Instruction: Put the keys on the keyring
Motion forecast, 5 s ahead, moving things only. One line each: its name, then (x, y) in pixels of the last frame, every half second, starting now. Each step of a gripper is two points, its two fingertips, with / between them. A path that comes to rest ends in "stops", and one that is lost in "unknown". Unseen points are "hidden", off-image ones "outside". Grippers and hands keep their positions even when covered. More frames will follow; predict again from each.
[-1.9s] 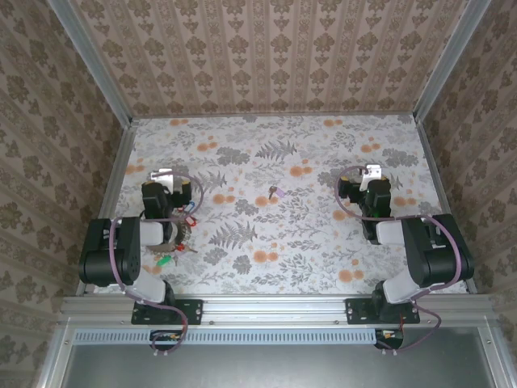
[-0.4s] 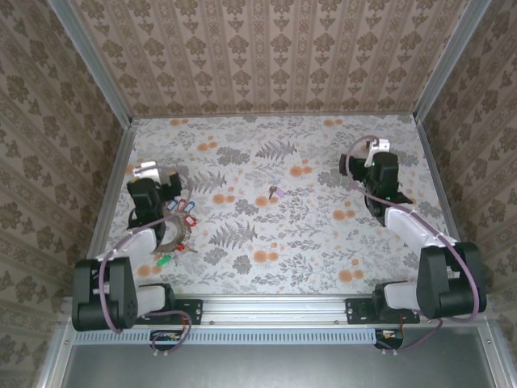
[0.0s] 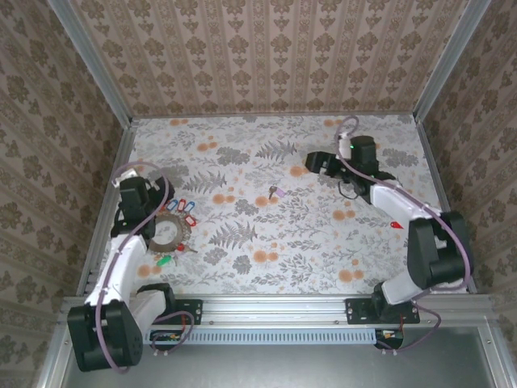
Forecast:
metal keyring disc with tagged keys: (167, 231) (167, 231) (167, 231) (167, 231) (180, 227) (223, 215) (260, 209) (269, 209) (268, 209) (267, 215) (267, 215)
key with purple tag: (276, 192) (276, 192) (276, 192) (305, 201) (333, 217) (342, 222) stops
robot's left gripper: (136, 198)/(161, 183) (151, 220)/(173, 203) (160, 227)/(182, 210) (167, 226)/(189, 212) (188, 221)/(211, 211) (229, 211)/(253, 206) (263, 208)/(285, 207) (224, 215)/(245, 207) (233, 216)/(251, 208) (241, 215)/(258, 208) (246, 213)/(261, 206)
robot's right gripper: (307, 159)/(326, 162) (256, 177)/(271, 179) (254, 184)/(271, 187) (280, 189)/(298, 193) (321, 208)/(341, 215) (330, 199)/(351, 207) (320, 199)/(335, 204) (277, 185)/(290, 186) (278, 197)/(290, 197) (283, 220)/(295, 222) (283, 196)/(294, 196)

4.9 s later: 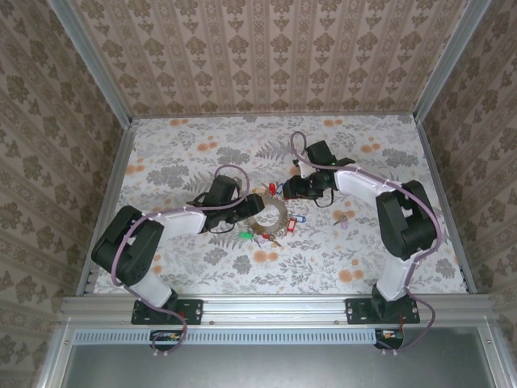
metal keyring disc with tagged keys: (267, 215) (267, 215) (269, 211) (271, 204) (271, 184) (270, 179) (270, 173) (269, 168) (266, 167) (261, 167) (260, 158)
robot's left gripper: (246, 212)/(261, 205) (248, 213)/(262, 207) (250, 210)/(264, 204) (248, 209)/(264, 203) (236, 193)/(252, 184) (249, 177)/(256, 170) (254, 171)/(256, 169) (254, 161)/(255, 161) (252, 155)/(253, 156) (250, 155)/(251, 156) (249, 147)/(250, 148)
robot's right gripper: (284, 195)/(295, 196) (283, 203)/(291, 203) (282, 203)/(287, 204) (284, 198)/(285, 198) (288, 175)/(288, 175) (288, 170)/(288, 170) (288, 166)/(288, 166) (297, 159)/(302, 161) (323, 166)/(337, 162) (308, 187)/(316, 177) (284, 196)/(287, 190)

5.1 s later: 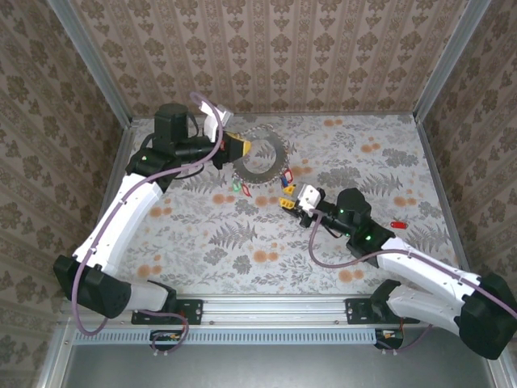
robot's right gripper: (279, 198)/(283, 191) (278, 183)/(282, 178) (290, 176)/(295, 171) (291, 190)/(295, 185) (287, 191)/(291, 186) (285, 192)/(287, 188) (278, 194)/(281, 190) (280, 188)/(284, 182) (281, 185)/(283, 181) (285, 183)/(285, 182) (288, 181)/(289, 180)

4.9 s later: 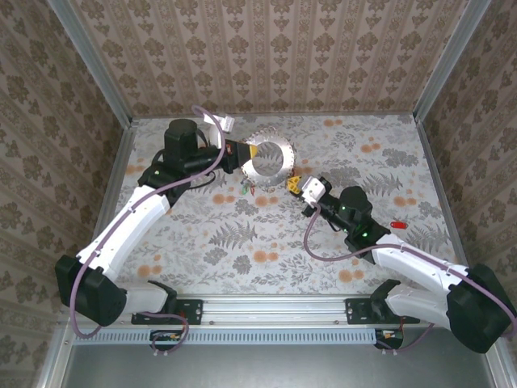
metal keyring disc with tagged keys: (267, 158) (268, 154) (269, 155) (270, 155) (271, 155) (270, 155) (269, 156) (268, 157) (268, 163) (269, 178) (275, 198)
robot's left gripper: (253, 148)/(254, 148) (253, 144)/(254, 145) (254, 145)/(255, 145) (257, 146)/(258, 147) (256, 145)/(257, 145) (256, 143)/(257, 144) (254, 146)/(255, 146) (252, 151)/(253, 151) (248, 158)/(251, 157) (249, 176)/(256, 172) (247, 198)/(259, 192)
robot's right gripper: (289, 181)/(289, 181) (286, 185)/(290, 181) (291, 186)/(293, 182) (286, 190)/(289, 185) (285, 184)/(288, 180) (287, 178)/(288, 177) (289, 180)/(290, 179) (290, 179)/(291, 178) (292, 177)/(292, 176) (289, 186)/(289, 185) (289, 192)/(289, 191)

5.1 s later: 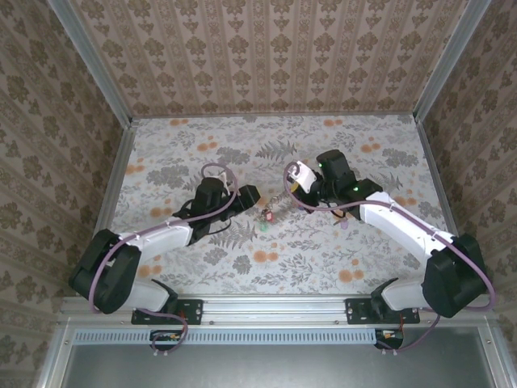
metal keyring disc with tagged keys: (279, 204) (265, 209) (269, 214) (275, 219) (277, 222) (276, 223) (275, 222) (277, 221) (278, 222) stops
robot's left gripper: (246, 200)/(258, 193) (232, 197)/(247, 191) (224, 191)/(235, 188) (247, 194)/(254, 193) (261, 194)/(266, 202) (271, 192)/(273, 202) (277, 197)/(277, 207) (279, 201)/(279, 208) (279, 202)/(279, 207) stops
robot's right gripper: (290, 192)/(291, 192) (284, 202)/(284, 202) (281, 205)/(281, 205) (283, 202)/(284, 202) (283, 209)/(283, 208) (284, 207)/(284, 206) (284, 207)/(284, 206) (284, 207)/(284, 206) (284, 206)/(284, 206) (284, 206)/(284, 205) (284, 204)/(285, 200)

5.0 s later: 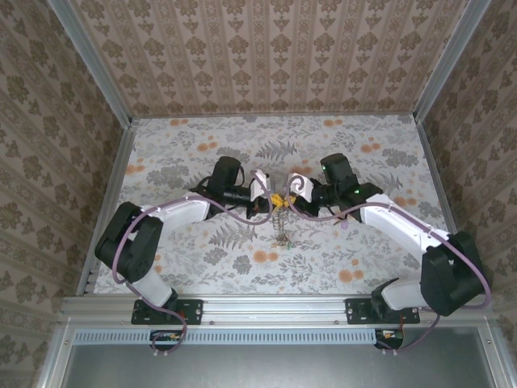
robot's right gripper: (285, 203)/(286, 199) (295, 196)/(298, 191) (290, 203)/(292, 197) (286, 199)/(287, 194) (286, 196)/(286, 196) (287, 197)/(287, 197) (288, 201)/(288, 200) stops

